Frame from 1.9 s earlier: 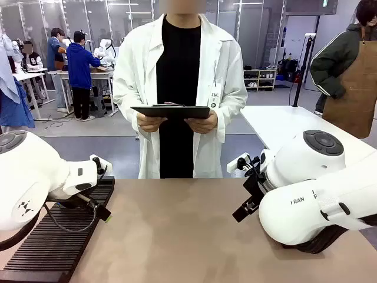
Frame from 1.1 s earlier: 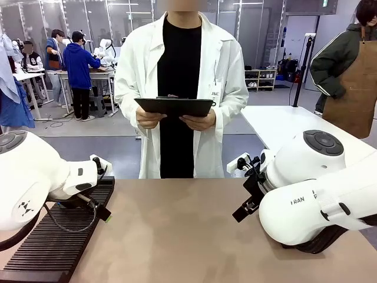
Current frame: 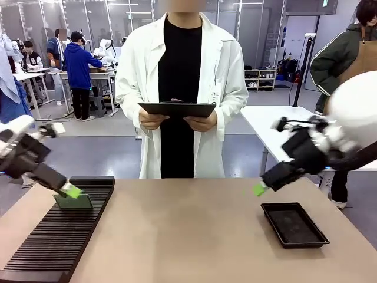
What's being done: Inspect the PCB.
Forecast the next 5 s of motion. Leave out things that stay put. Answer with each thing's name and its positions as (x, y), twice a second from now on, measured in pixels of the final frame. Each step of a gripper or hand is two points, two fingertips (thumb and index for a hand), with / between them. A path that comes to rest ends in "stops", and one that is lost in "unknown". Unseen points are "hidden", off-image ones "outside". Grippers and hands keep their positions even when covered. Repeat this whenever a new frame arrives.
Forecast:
black clipboard: (177, 110) (179, 110) (181, 107) (183, 108) (185, 109) (184, 112) stops
pink pen: (181, 101) (183, 101) (184, 98) (187, 99) (188, 101) (187, 104) stops
robot's left gripper: (78, 195)/(70, 193) (5, 193)/(14, 204) outside outside outside outside (28, 167)/(21, 151) (46, 178)/(43, 158) (41, 175)/(39, 154) (48, 178)/(52, 154) (56, 190)/(63, 167)
robot's right gripper: (272, 189)/(255, 192) (322, 183)/(321, 172) (355, 206)/(360, 192) (354, 209)/(358, 195) stops

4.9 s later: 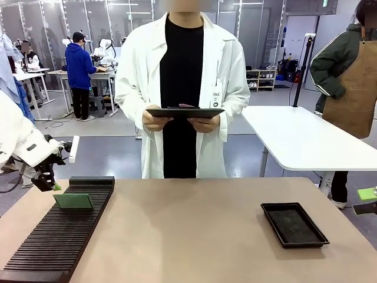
green circuit board: (73, 201) (73, 201) (73, 201) (73, 201) (73, 201) (73, 201) (67, 184) (67, 177) (68, 172) (70, 167) (96, 146)
black clipboard: (185, 113) (185, 113) (186, 116) (186, 116) (186, 116) (186, 116) (186, 117) (187, 117) (188, 117) (190, 117) (189, 121)
pink pen: (188, 106) (188, 106) (190, 110) (189, 110) (189, 110) (189, 111) (190, 111) (191, 112) (193, 112) (194, 112) (195, 117)
hand on the left: (158, 107)/(173, 119) (158, 106)/(173, 119) (161, 110)/(174, 121) (161, 110)/(174, 121) (161, 111)/(173, 121) (161, 111)/(173, 121) (161, 112)/(174, 121) (163, 113)/(175, 121) (165, 113)/(176, 121) stops
hand on the right: (210, 111)/(188, 120) (210, 111)/(187, 120) (210, 111)/(188, 121) (209, 112)/(188, 121) (209, 112)/(188, 121) (209, 112)/(188, 121) (209, 112)/(188, 122) (210, 112)/(190, 122) (210, 113)/(191, 122) (211, 113)/(192, 122) (210, 116)/(195, 124)
robot's left gripper: (55, 188)/(61, 164) (57, 195)/(65, 172) (58, 200)/(66, 179) (62, 202)/(67, 189) (59, 206)/(63, 197) (60, 205)/(61, 204) (55, 193)/(55, 192) (51, 187)/(51, 186) (54, 188)/(54, 188) (64, 183)/(64, 183) (91, 141)/(91, 142)

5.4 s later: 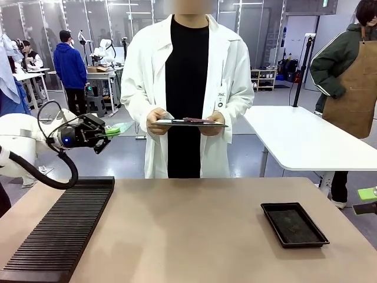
green circuit board: (117, 129) (123, 130) (123, 130) (123, 130) (123, 130) (124, 130) (126, 131) (128, 131) (140, 124) (169, 106) (197, 92)
black clipboard: (189, 123) (194, 121) (203, 119) (207, 116) (207, 114) (205, 116) (200, 120) (194, 125) (202, 128) (204, 125) (205, 123)
pink pen: (196, 120) (201, 117) (211, 116) (213, 111) (214, 110) (212, 111) (208, 117) (205, 122) (212, 125) (213, 122) (213, 119)
hand on the left: (165, 116)/(173, 125) (162, 117)/(172, 125) (151, 122)/(166, 129) (125, 121)/(144, 131) (123, 122)/(134, 131) (123, 124)/(129, 131) (125, 124)/(131, 131) (128, 125)/(133, 131) (140, 118)/(145, 127) (161, 101)/(167, 109) (182, 88)/(188, 94)
hand on the right: (209, 119)/(197, 126) (212, 117)/(201, 124) (220, 116)/(209, 123) (226, 113)/(209, 121) (224, 110)/(207, 119) (222, 110)/(206, 120) (218, 115)/(207, 125) (215, 119)/(207, 130) (220, 121)/(213, 133) (222, 120)/(214, 130) (223, 118)/(215, 126)
robot's left gripper: (119, 132)/(119, 133) (124, 133)/(124, 134) (124, 133)/(124, 134) (124, 133)/(124, 134) (124, 133)/(124, 134) (124, 133)/(124, 134) (124, 133)/(125, 134) (121, 126)/(124, 143) (118, 125)/(122, 149) (117, 126)/(120, 151) (117, 127)/(120, 151)

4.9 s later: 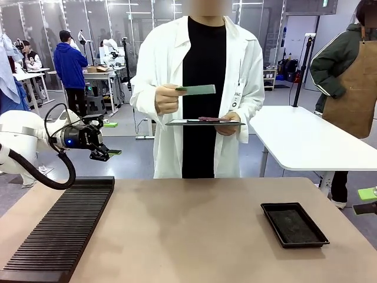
green circuit board: (196, 90) (203, 99) (204, 96) (205, 94) (205, 97) (207, 102) (219, 96) (239, 75) (265, 119) (265, 133) (260, 136)
black clipboard: (205, 123) (206, 123) (203, 122) (203, 122) (204, 122) (207, 123) (215, 126) (227, 132) (230, 141) (226, 145) (227, 144)
pink pen: (213, 119) (213, 119) (211, 119) (211, 118) (213, 119) (217, 120) (225, 123) (238, 129) (240, 139) (236, 143) (237, 143)
hand on the left: (180, 87)/(187, 93) (190, 93)/(194, 99) (190, 89)/(195, 95) (194, 86)/(197, 93) (194, 93)/(199, 100) (196, 96)/(200, 103) (206, 92)/(210, 99) (224, 75)/(226, 81) (247, 115)/(246, 122) (249, 130)/(247, 137) (247, 133)/(245, 140)
hand on the right: (223, 118)/(214, 126) (224, 117)/(215, 126) (222, 118)/(214, 126) (222, 118)/(213, 126) (223, 118)/(215, 127) (225, 119)/(217, 128) (232, 121)/(224, 131) (242, 124)/(234, 137) (241, 127)/(230, 142) (237, 129)/(226, 145) (239, 130)/(229, 144)
robot's left gripper: (117, 127)/(120, 151) (117, 127)/(120, 151) (117, 127)/(120, 151) (87, 124)/(91, 150) (5, 146)/(18, 173) outside/(11, 192) outside/(9, 190) stops

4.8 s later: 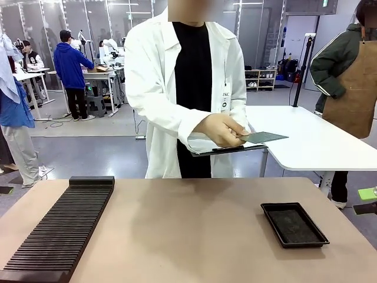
black clipboard: (226, 145) (229, 143) (231, 142) (233, 142) (233, 142) (232, 142) (231, 140) (232, 140) (230, 141) (228, 142) (224, 143)
pink pen: (235, 143) (239, 141) (242, 141) (244, 141) (243, 141) (242, 141) (242, 139) (242, 140) (241, 140) (239, 141) (236, 141)
hand on the left: (247, 134)/(245, 141) (246, 131)/(245, 139) (249, 129)/(248, 136) (250, 131)/(249, 138) (249, 131)/(248, 139) (247, 131)/(247, 139) (247, 127)/(244, 137) (247, 128)/(243, 138) (247, 128)/(243, 139) (247, 127)/(243, 139) (244, 117)/(244, 144)
hand on the right: (237, 130)/(227, 145) (243, 130)/(233, 143) (246, 130)/(236, 143) (248, 130)/(237, 144) (248, 130)/(237, 144) (247, 130)/(237, 144) (246, 128)/(237, 146) (247, 128)/(237, 146) (245, 129)/(235, 145) (241, 129)/(232, 145) (234, 129)/(227, 144)
robot's right gripper: (355, 210)/(359, 195) (355, 185)/(362, 158) (321, 149)/(326, 112) (287, 145)/(288, 108) (261, 145)/(261, 114) (253, 145)/(252, 123) (252, 136)/(251, 133) (252, 137)/(252, 136) stops

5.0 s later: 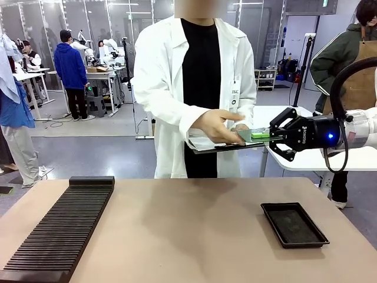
green circuit board: (259, 135) (259, 135) (259, 136) (279, 156) (291, 182) (289, 198) (289, 204) (287, 211) (288, 217) (290, 220) (290, 222)
black clipboard: (224, 143) (220, 143) (217, 141) (214, 140) (204, 136) (209, 131) (204, 122) (196, 121) (199, 125) (204, 126) (214, 126)
pink pen: (236, 141) (234, 141) (230, 140) (224, 136) (198, 129) (200, 102) (197, 97) (197, 105) (196, 110) (195, 112) (193, 112)
hand on the left: (244, 117)/(244, 144) (208, 118)/(215, 137) (203, 115)/(210, 127) (219, 126)/(214, 135) (196, 126)/(193, 133) (180, 87)/(198, 100) (185, 78)/(196, 93) (198, 93)/(198, 101) (199, 100)/(197, 106) (197, 101)/(196, 107) (195, 102)/(194, 108)
hand on the right: (234, 129)/(227, 144) (231, 132)/(223, 145) (230, 131)/(220, 144) (228, 129)/(219, 142) (229, 125)/(216, 138) (231, 125)/(224, 134) (224, 119)/(212, 126) (215, 116)/(202, 123) (215, 119)/(206, 127) (220, 120)/(211, 129) (228, 120)/(220, 130)
robot's right gripper: (252, 138)/(252, 137) (252, 138)/(252, 137) (252, 138)/(252, 137) (273, 165)/(273, 164) (289, 192)/(288, 191) (285, 207)/(284, 207) (285, 211)/(285, 210) (286, 221)/(282, 217) (295, 224)/(278, 210) (302, 221)/(281, 206) (308, 216)/(284, 202)

